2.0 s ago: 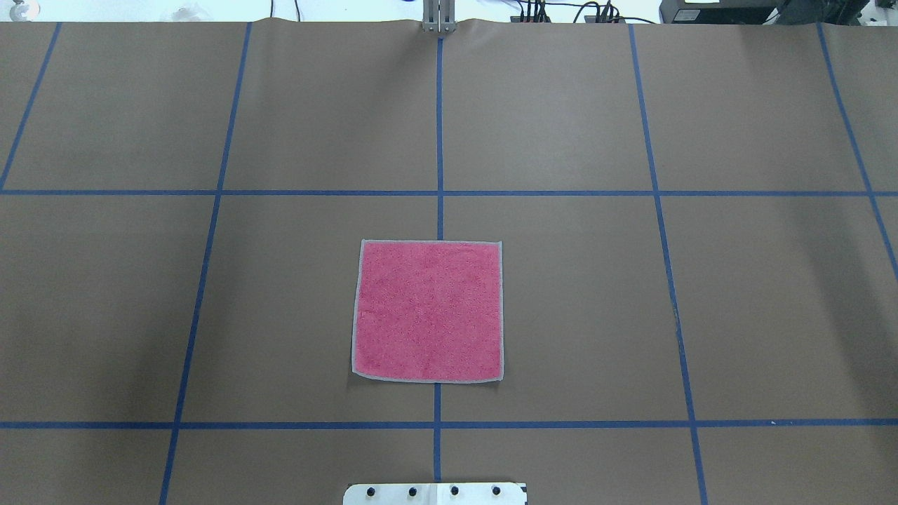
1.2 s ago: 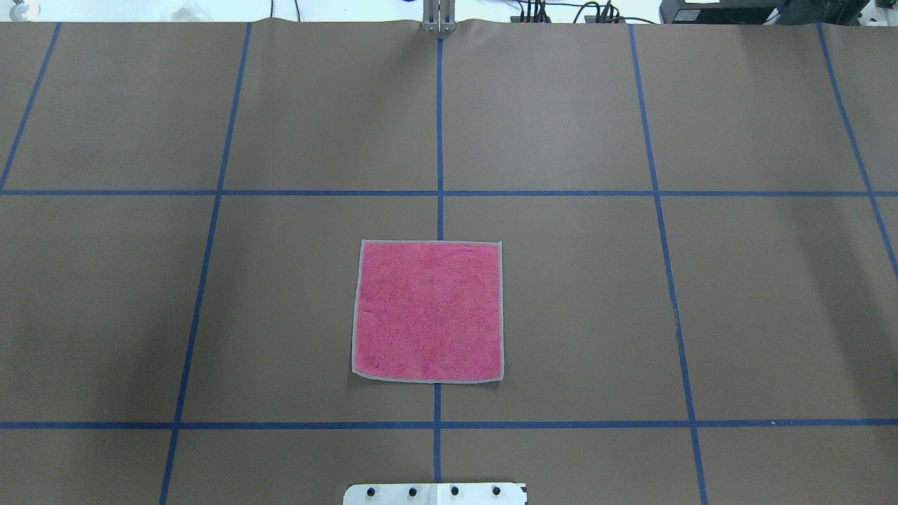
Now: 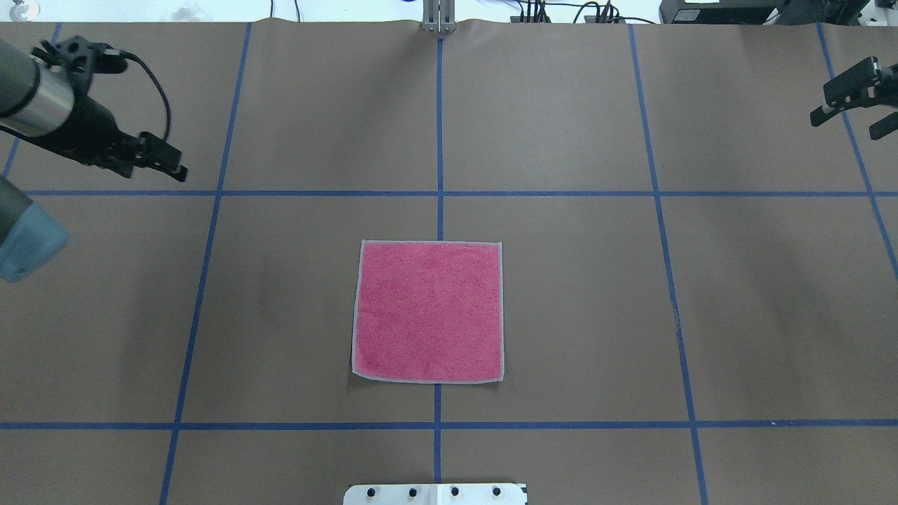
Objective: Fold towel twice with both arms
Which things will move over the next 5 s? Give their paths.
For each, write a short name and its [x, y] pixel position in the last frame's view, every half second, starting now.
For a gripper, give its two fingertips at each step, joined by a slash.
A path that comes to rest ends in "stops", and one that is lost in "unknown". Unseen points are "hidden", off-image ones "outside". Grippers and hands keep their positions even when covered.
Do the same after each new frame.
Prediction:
robot's left gripper: [174, 183]/[223, 184] [253, 222]/[301, 209] [315, 273]/[361, 251] [332, 320]/[378, 300] [337, 356]/[382, 340] [346, 363]/[381, 351] [356, 368]/[372, 363] [359, 368]/[369, 364] stops
robot's right gripper: [800, 128]/[852, 141] [730, 156]/[777, 171] [659, 174]/[701, 198] [618, 219]/[660, 241] [583, 265]/[626, 283] [575, 280]/[618, 296] [571, 288]/[614, 304] [569, 294]/[612, 309] [563, 310]/[607, 324] [548, 329]/[592, 342] [505, 348]/[551, 365]

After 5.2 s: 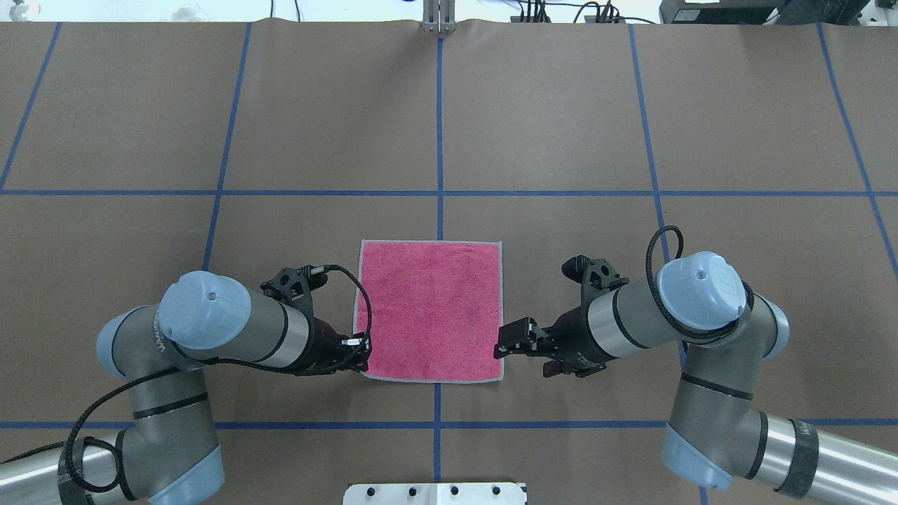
robot's left gripper: [365, 366]/[365, 366] [365, 366]/[365, 366] [364, 367]/[364, 366] [363, 367]/[364, 367] [364, 367]/[364, 367] [364, 367]/[364, 367] [364, 367]/[364, 367] [364, 367]/[364, 367] [364, 367]/[364, 367] [376, 363]/[377, 363] [378, 337]/[379, 337]
robot's right gripper: [497, 353]/[543, 369] [481, 353]/[527, 370] [470, 351]/[514, 368] [469, 354]/[504, 368] [476, 360]/[497, 369] [470, 354]/[503, 368] [473, 356]/[511, 371] [475, 361]/[507, 374] [489, 369]/[489, 369] [486, 363]/[486, 364] [490, 332]/[490, 333]

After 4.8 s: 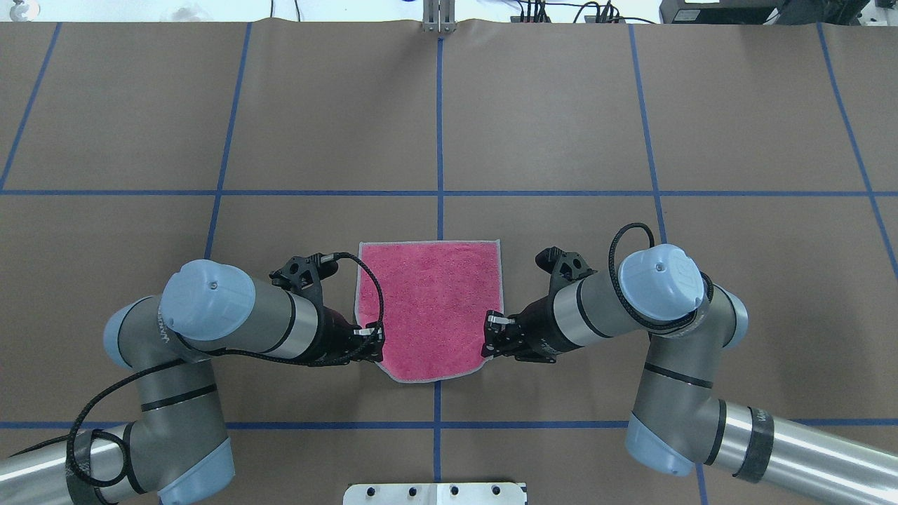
pink and grey towel: [429, 307] [432, 288] [432, 276] [432, 274] stops
robot's left gripper: [380, 355]/[380, 355] [377, 307]/[377, 306] [378, 279]/[378, 279] [367, 270]/[367, 269] [363, 269]/[363, 269] [363, 269]/[364, 269] [363, 269]/[363, 268] [362, 267]/[362, 266] [364, 264]/[365, 264] stops
robot's right gripper: [485, 351]/[486, 351] [496, 314]/[497, 314] [498, 291]/[498, 291] [494, 279]/[495, 279] [498, 269]/[498, 269] [494, 264]/[495, 264] [488, 259]/[489, 260] [490, 256]/[490, 256] stops

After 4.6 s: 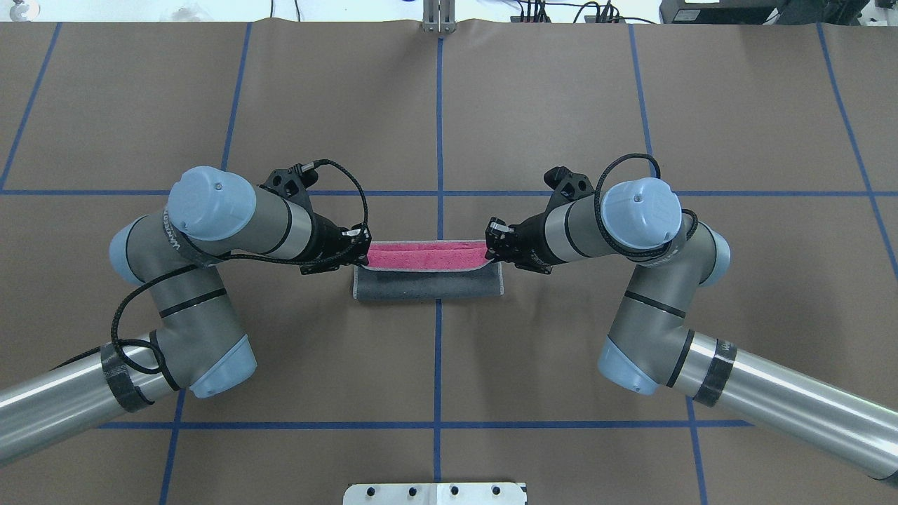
robot's left gripper: [364, 261]/[364, 261] [363, 259]/[364, 259] [345, 266]/[377, 249] [341, 270]/[384, 247] [352, 269]/[394, 245] [362, 268]/[404, 244] [377, 267]/[419, 243] [396, 261]/[438, 236] [413, 255]/[456, 230] [427, 246]/[469, 221] [434, 237]/[475, 212]
robot's right gripper: [489, 254]/[492, 256] [486, 250]/[491, 253] [476, 235]/[506, 255] [475, 224]/[514, 251] [486, 208]/[524, 236] [504, 188]/[542, 218] [518, 176]/[554, 208] [530, 170]/[566, 202] [542, 162]/[577, 195] [546, 161]/[582, 193] [550, 161]/[586, 193]

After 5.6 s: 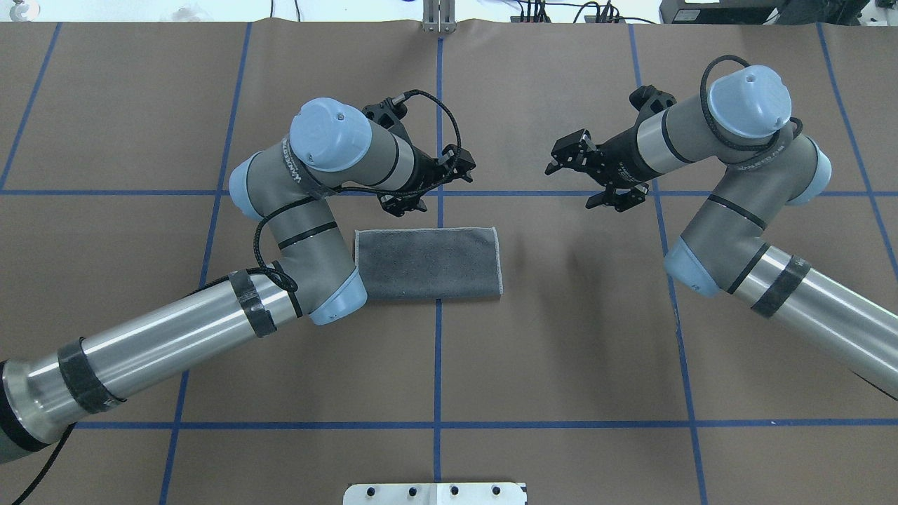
pink and grey towel: [427, 264] [427, 264] [427, 264] [427, 264] [427, 264] [428, 264] [432, 265] [436, 265] [441, 291] [439, 330] [438, 368]
robot's left gripper: [425, 206]/[467, 179] [407, 178]/[448, 150] [394, 170]/[435, 140] [378, 163]/[418, 133] [370, 164]/[409, 134] [368, 164]/[408, 134] [366, 165]/[406, 136] [366, 166]/[406, 136] [366, 166]/[406, 137] [365, 164]/[405, 135] [360, 158]/[400, 129]
robot's right gripper: [549, 173]/[587, 203] [540, 197]/[579, 227] [508, 215]/[550, 244] [471, 234]/[515, 260] [472, 256]/[516, 280] [474, 268]/[512, 286] [487, 278]/[502, 285] [506, 274]/[506, 275] [525, 276]/[526, 276] [493, 347]/[494, 347] [434, 411]/[441, 416]

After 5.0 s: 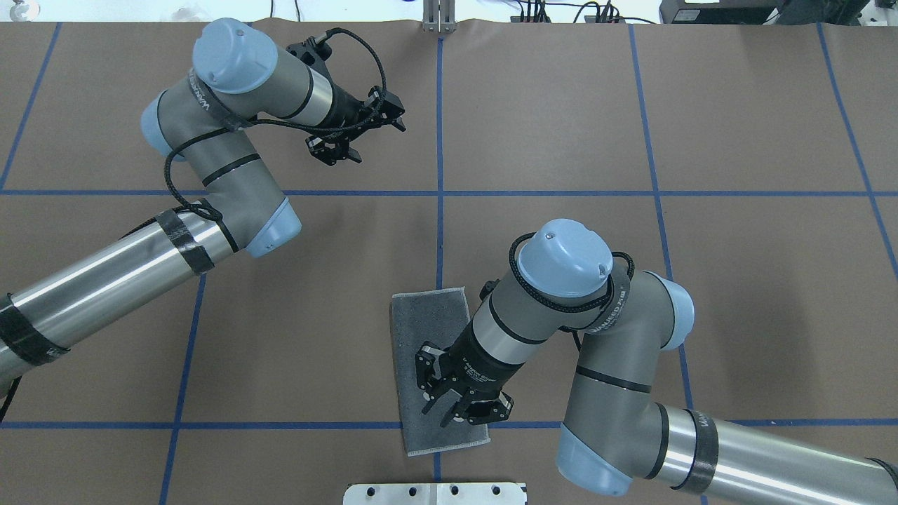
pink and grey towel: [438, 370] [438, 370] [438, 370] [438, 370] [438, 370] [438, 370] [438, 370] [440, 373] [443, 375] [446, 368] [453, 317]
robot's left gripper: [360, 158]/[400, 129] [357, 160]/[397, 132] [352, 196]/[393, 169] [372, 253]/[417, 239] [387, 278]/[429, 269] [389, 287]/[431, 280] [386, 294]/[424, 288] [402, 301]/[415, 299] [417, 303]/[418, 303] [437, 283]/[438, 283] [447, 234]/[448, 234]
robot's right gripper: [431, 410]/[441, 417] [421, 364]/[468, 401] [465, 292]/[513, 331] [512, 234]/[558, 272] [523, 222]/[569, 260] [523, 221]/[569, 259] [524, 221]/[570, 258] [526, 223]/[572, 260] [531, 224]/[576, 261] [537, 221]/[582, 258] [540, 217]/[585, 255]

